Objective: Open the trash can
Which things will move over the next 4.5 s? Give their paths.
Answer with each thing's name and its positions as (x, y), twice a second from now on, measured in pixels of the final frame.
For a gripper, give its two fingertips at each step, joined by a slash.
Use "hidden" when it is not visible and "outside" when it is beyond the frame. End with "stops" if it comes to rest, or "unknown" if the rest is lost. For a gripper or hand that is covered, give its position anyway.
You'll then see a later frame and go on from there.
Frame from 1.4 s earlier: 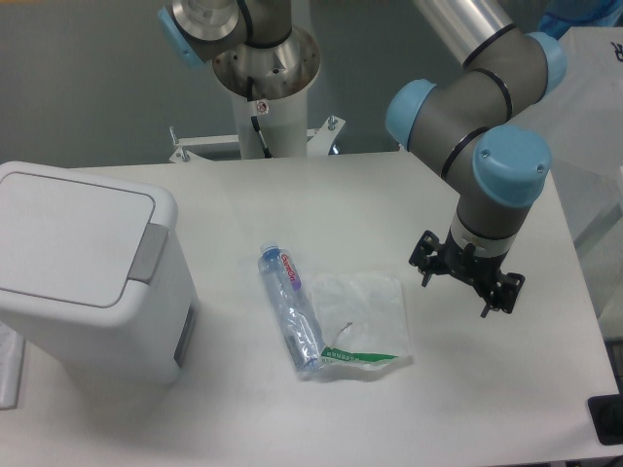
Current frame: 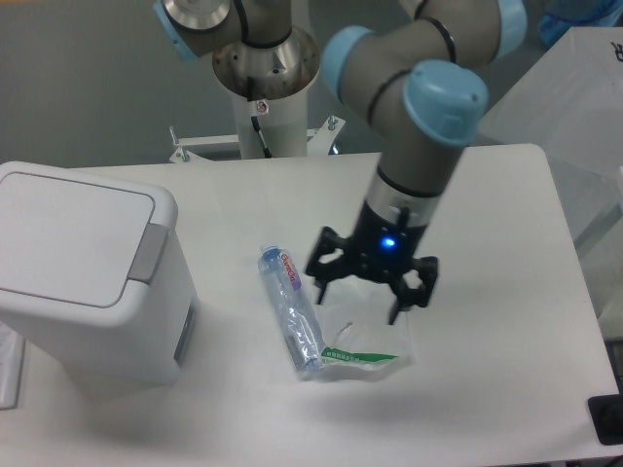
white trash can lid: (68, 238) (68, 238) (68, 238) (68, 238) (68, 238) (68, 238) (53, 224) (18, 191) (6, 185) (7, 192)
gripper: (392, 318)/(326, 299) (274, 304)/(201, 281) (218, 293)/(144, 269) (223, 293)/(151, 271) (225, 288)/(153, 266) (222, 280)/(151, 258) (224, 282)/(153, 261) (225, 284)/(154, 262) (232, 279)/(159, 258) (352, 276)/(280, 261)

